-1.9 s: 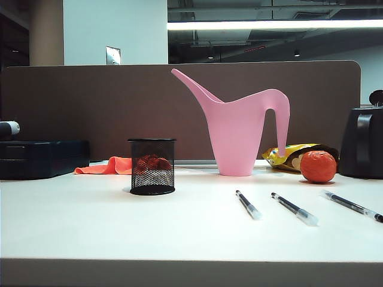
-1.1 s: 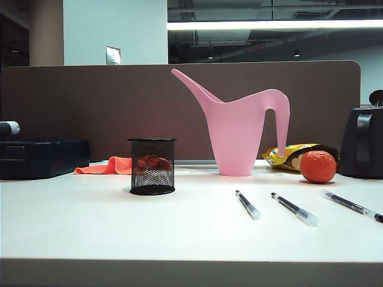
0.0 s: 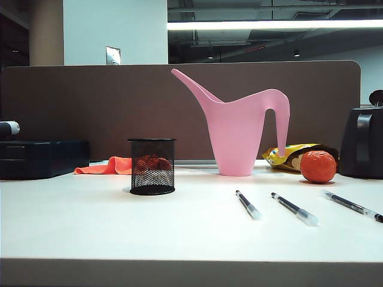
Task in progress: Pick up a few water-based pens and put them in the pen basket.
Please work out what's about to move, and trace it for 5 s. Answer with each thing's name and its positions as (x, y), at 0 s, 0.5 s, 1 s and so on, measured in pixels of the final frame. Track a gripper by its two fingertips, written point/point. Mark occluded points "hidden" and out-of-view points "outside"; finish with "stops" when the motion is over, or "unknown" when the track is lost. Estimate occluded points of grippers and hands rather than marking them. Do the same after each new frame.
robot's right gripper: outside outside outside outside outside outside outside outside outside (374, 120)/outside (339, 175)/(375, 189)

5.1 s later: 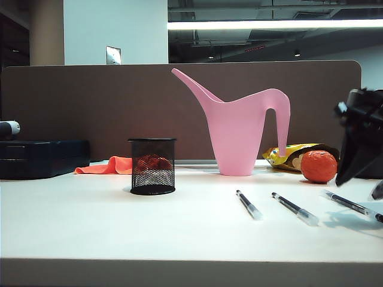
black gel pen with clear cap: (353, 206) (353, 206) (352, 206) (348, 206) (336, 182) (277, 117) (212, 75) (162, 79) (144, 109) (152, 130) (154, 152)
robot's right gripper: (338, 181)/(375, 194) (336, 199)/(371, 206) (324, 207)/(347, 207) (336, 206)/(339, 206) (335, 195)/(338, 196) (268, 113)/(270, 114) (208, 59)/(210, 61) (159, 65)/(160, 67) (139, 102)/(141, 103) (145, 116)/(147, 117) (143, 110)/(151, 114)

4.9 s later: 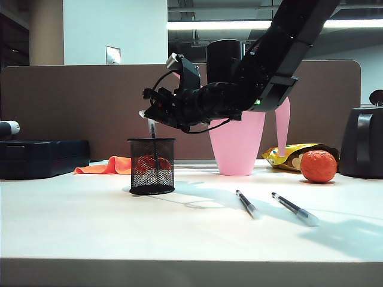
black gel pen with clear cap: (155, 151) (152, 155) stops
black gel pen with clear cap: (295, 209) (294, 209) (293, 208) (294, 209) (294, 209) (294, 209) (294, 209) (291, 208) (278, 177) (250, 129) (203, 81)
robot's right gripper: (143, 114)/(151, 117) (164, 76)/(164, 76) (235, 92)/(237, 92) (267, 159)/(269, 159) (282, 184)/(296, 187) (281, 184)/(297, 187) (275, 198)/(290, 201) (276, 202)/(279, 203) (274, 195)/(277, 195) (233, 115)/(236, 117) (197, 62)/(199, 64)

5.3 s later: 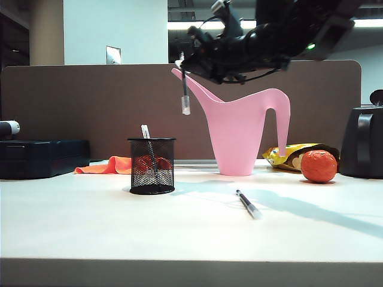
black gel pen with clear cap: (184, 84) (155, 110) (144, 144) (146, 154) stops
black gel pen with clear cap: (248, 205) (248, 205) (248, 205) (248, 205) (248, 205) (248, 205) (249, 205) (249, 205) (235, 177) (193, 101) (167, 72)
robot's right gripper: (182, 64)/(184, 65) (150, 90)/(152, 92) (140, 98)/(150, 103) (185, 72)/(186, 73) (233, 124)/(236, 125) (242, 174)/(262, 181) (240, 199)/(260, 202) (240, 203)/(242, 204) (228, 163)/(231, 164) (184, 86)/(187, 87) (164, 71)/(166, 73)

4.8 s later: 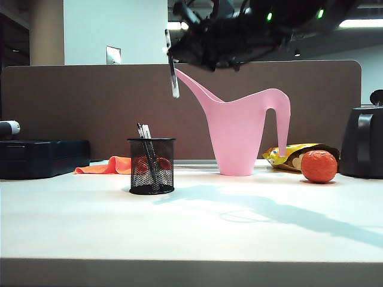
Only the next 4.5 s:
black gel pen with clear cap: (172, 63) (159, 88) (160, 127) (155, 153) (152, 157) stops
robot's right gripper: (168, 51)/(171, 53) (155, 75)/(156, 76) (154, 116)/(156, 117) (151, 124)/(161, 128) (189, 56)/(190, 57) (314, 25)/(315, 25) outside outside outside outside

